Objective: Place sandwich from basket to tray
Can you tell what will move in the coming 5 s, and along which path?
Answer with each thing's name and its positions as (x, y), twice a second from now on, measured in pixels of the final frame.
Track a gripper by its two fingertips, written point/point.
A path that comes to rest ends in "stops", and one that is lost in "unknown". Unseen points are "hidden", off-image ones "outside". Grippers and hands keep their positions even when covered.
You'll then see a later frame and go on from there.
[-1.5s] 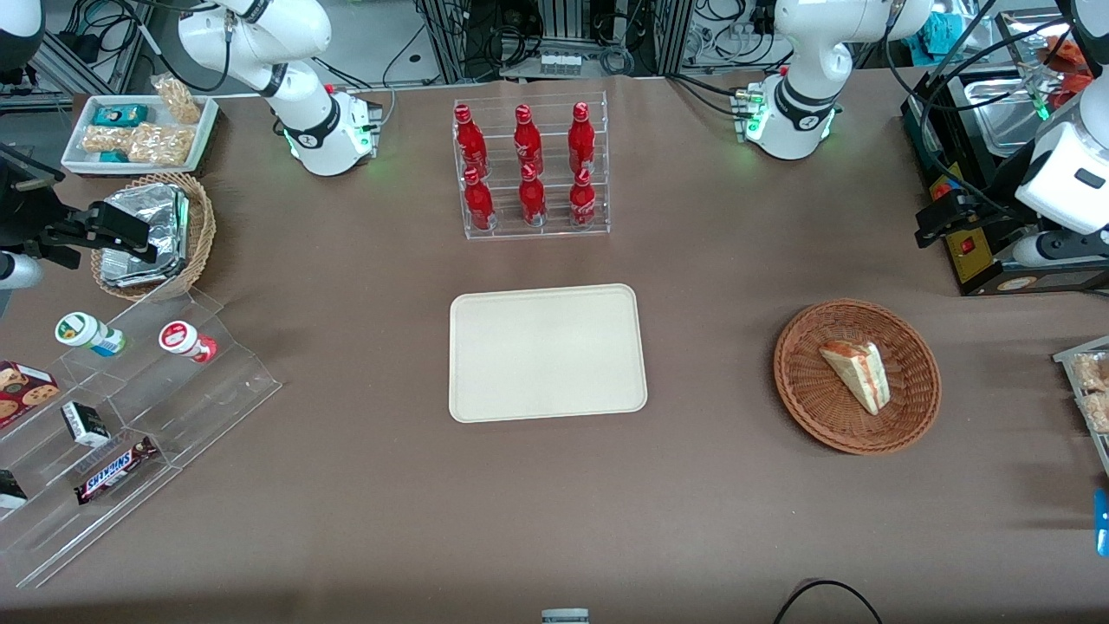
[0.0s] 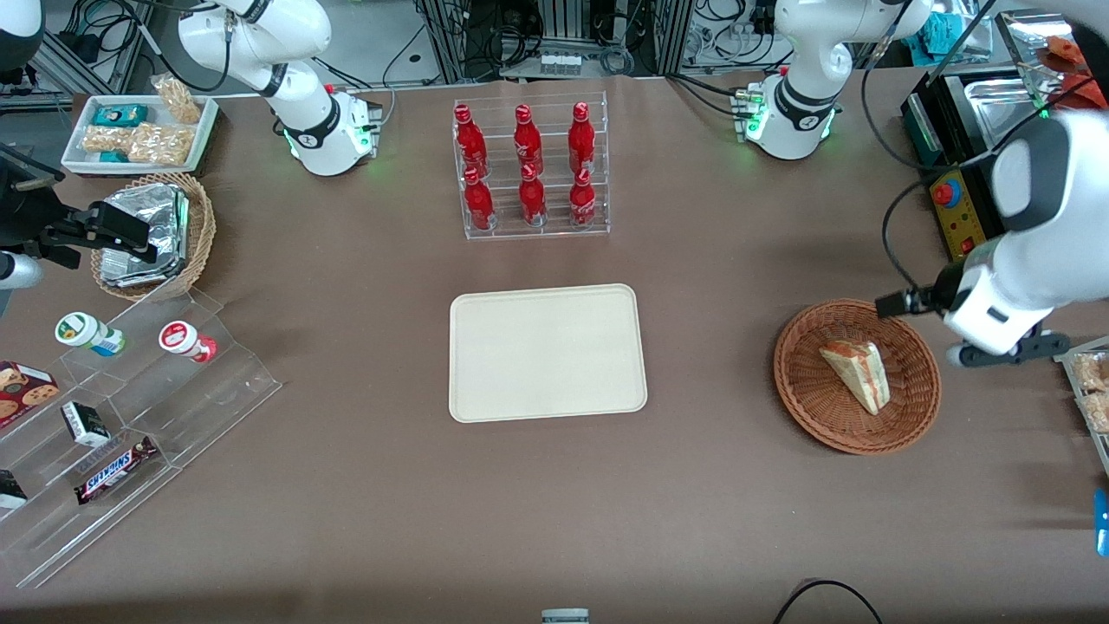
triangular sandwich: (858, 374) (858, 374) (858, 374) (854, 370) (818, 366) (675, 367) (580, 360) (553, 355) stops
gripper: (882, 313)/(940, 304) (866, 354)/(913, 340) (854, 385)/(884, 353) (845, 364)/(860, 351) (823, 352)/(830, 350) (681, 355)/(689, 354) (571, 344)/(579, 343) (551, 342)/(559, 341) (528, 342)/(567, 337) (584, 318)/(637, 304) (657, 337)/(710, 319)

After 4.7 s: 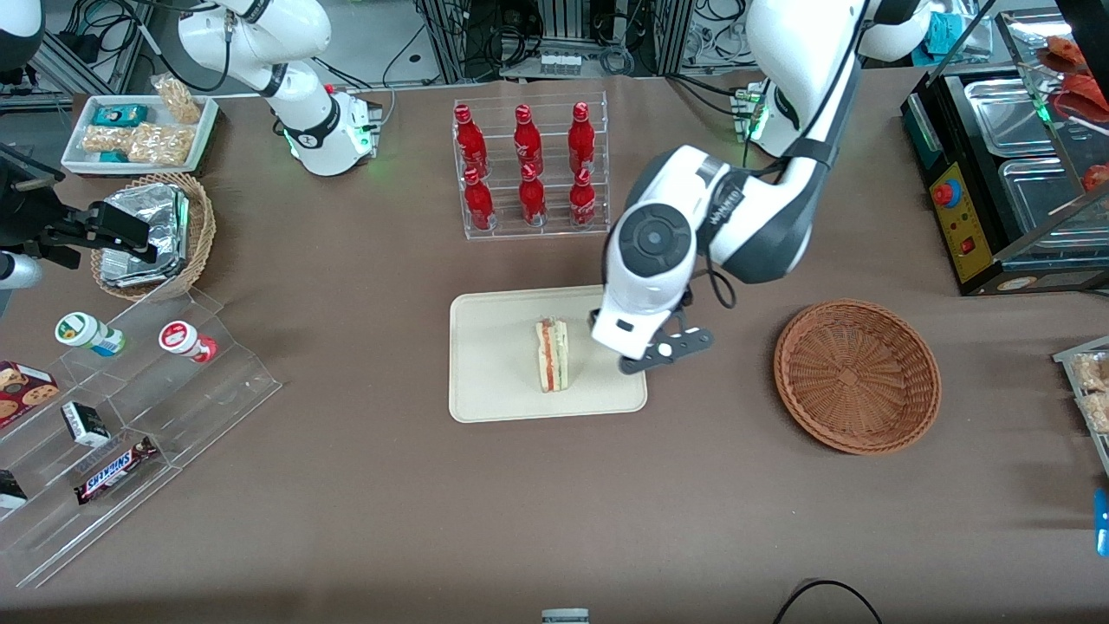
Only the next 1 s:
gripper: (613, 330)/(665, 312) (699, 333)/(754, 316) (797, 287)/(858, 282)

